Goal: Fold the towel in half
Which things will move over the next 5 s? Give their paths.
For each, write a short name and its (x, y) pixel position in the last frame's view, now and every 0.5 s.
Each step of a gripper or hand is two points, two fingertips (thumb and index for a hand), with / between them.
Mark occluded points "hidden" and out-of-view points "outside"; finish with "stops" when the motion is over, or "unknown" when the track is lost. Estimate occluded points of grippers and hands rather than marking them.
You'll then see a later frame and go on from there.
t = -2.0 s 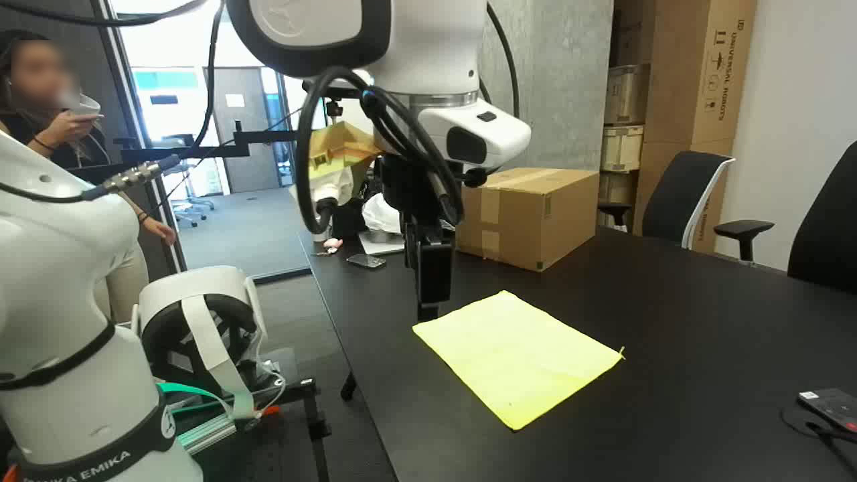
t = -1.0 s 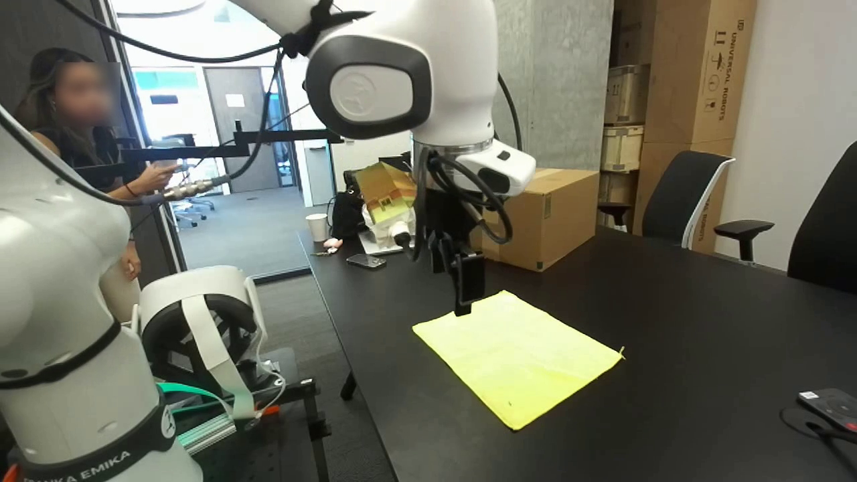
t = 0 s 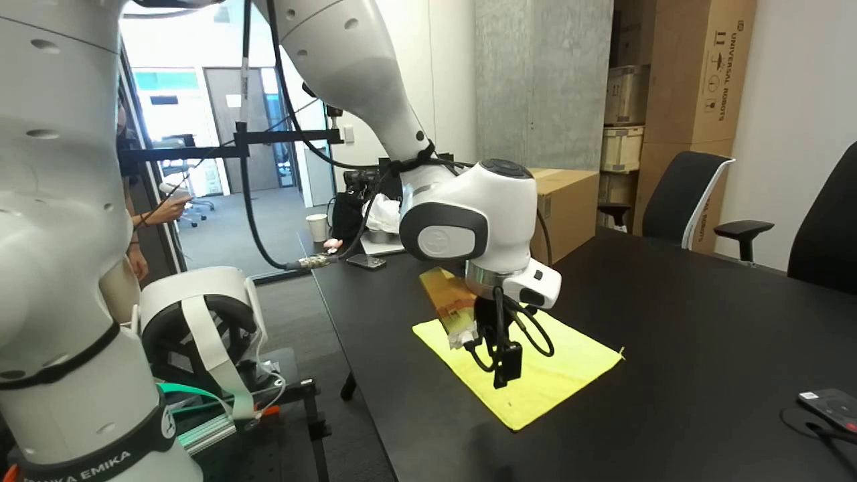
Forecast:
yellow towel: (516, 357) (516, 357) (516, 357) (516, 357) (517, 356) (518, 352) (519, 349) (528, 344) (538, 340) (547, 337) (551, 337)
human hand on the left: (181, 197)/(191, 199) (181, 206)/(191, 207) (180, 210)/(190, 211) (180, 209)/(190, 210) (181, 202)/(191, 205) (186, 192)/(197, 194) (199, 193)/(211, 194) (214, 193)/(225, 194) (229, 194)/(239, 194) (241, 196)/(250, 196) (237, 193)/(246, 195)
human hand on the right: (146, 266)/(141, 281) (146, 266)/(141, 281) (146, 266)/(141, 281) (147, 265)/(142, 281) (154, 264)/(149, 280) (169, 259)/(165, 274) (181, 257)/(177, 273) stops
gripper: (500, 385)/(477, 347) (521, 402)/(496, 365) (529, 432)/(502, 394) (532, 433)/(504, 396) (529, 426)/(511, 403) (517, 404)/(514, 400) (520, 385)/(518, 381) (546, 357)/(544, 353) (573, 334)/(570, 331) (582, 317)/(579, 313) (605, 320)/(595, 308)

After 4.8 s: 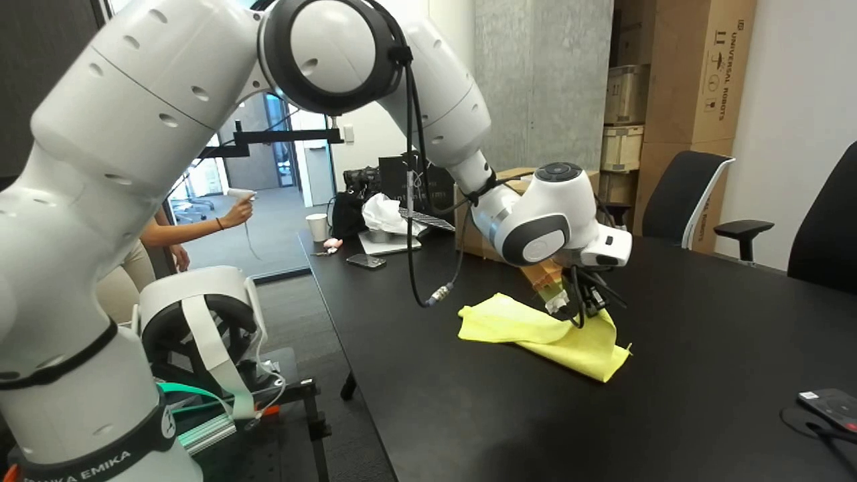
human hand on the left: (246, 198)/(254, 199) (224, 186)/(233, 189) (202, 175)/(211, 178) (201, 174)/(210, 177) (214, 180)/(224, 182) (225, 185)/(235, 187) (227, 187)/(237, 190) (229, 190)/(238, 193) (229, 189)/(239, 193) (229, 179)/(240, 183) (238, 175)/(248, 177)
human hand on the right: (188, 257)/(183, 273) (185, 257)/(181, 273) (183, 257)/(179, 273) (179, 258)/(175, 273) (174, 259)/(171, 274) (170, 260)/(168, 274) (173, 260)/(171, 274) (175, 260)/(173, 274) (178, 259)/(176, 274) (181, 258)/(179, 274) (188, 258)/(185, 272)
gripper: (593, 316)/(588, 310) (619, 331)/(599, 309) (569, 356)/(549, 326) (496, 354)/(476, 328) (472, 342)/(449, 321) (472, 336)/(446, 318) (483, 334)/(457, 317) (488, 343)/(462, 326) (490, 344)/(466, 330) (487, 336)/(478, 332) (486, 327)/(483, 326)

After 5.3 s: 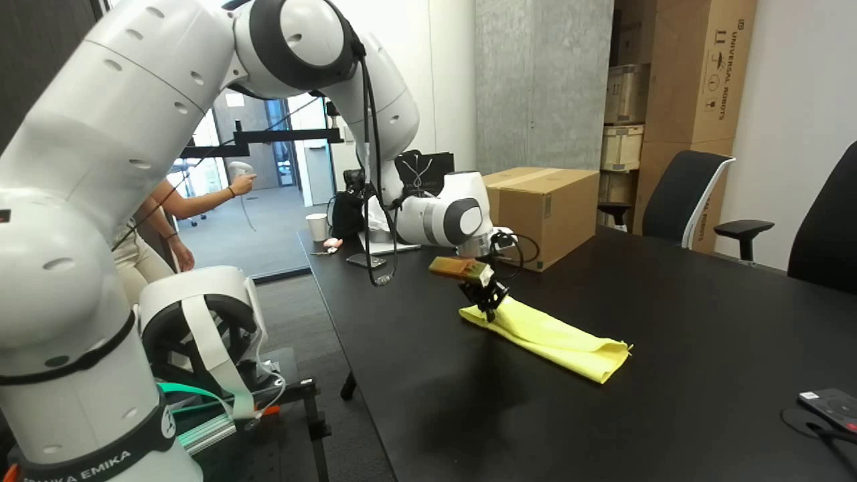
yellow towel: (548, 339) (547, 336) (544, 331) (546, 324) stops
human hand on the left: (246, 175)/(256, 177) (266, 178)/(274, 179) (278, 181)/(285, 183) (283, 183)/(291, 186) (280, 180)/(288, 184) outside outside outside outside outside (35, 96)/(48, 107)
human hand on the right: (193, 258)/(189, 272) (218, 255)/(213, 267) (230, 253)/(224, 265) (229, 253)/(224, 265) (229, 252)/(224, 264) (230, 249)/(225, 262) (232, 246)/(226, 260) (226, 248)/(223, 261) (211, 251)/(212, 264) (194, 255)/(198, 268) (175, 261)/(181, 273)
gripper: (491, 320)/(488, 319) (506, 299)/(503, 299) (504, 291)/(501, 291) (516, 286)/(513, 286) (545, 272)/(535, 273) (570, 261)/(543, 263) (596, 274)/(560, 272) (565, 273)/(533, 260) (517, 268)/(494, 240) (463, 286)/(440, 244) (479, 343)/(431, 284)

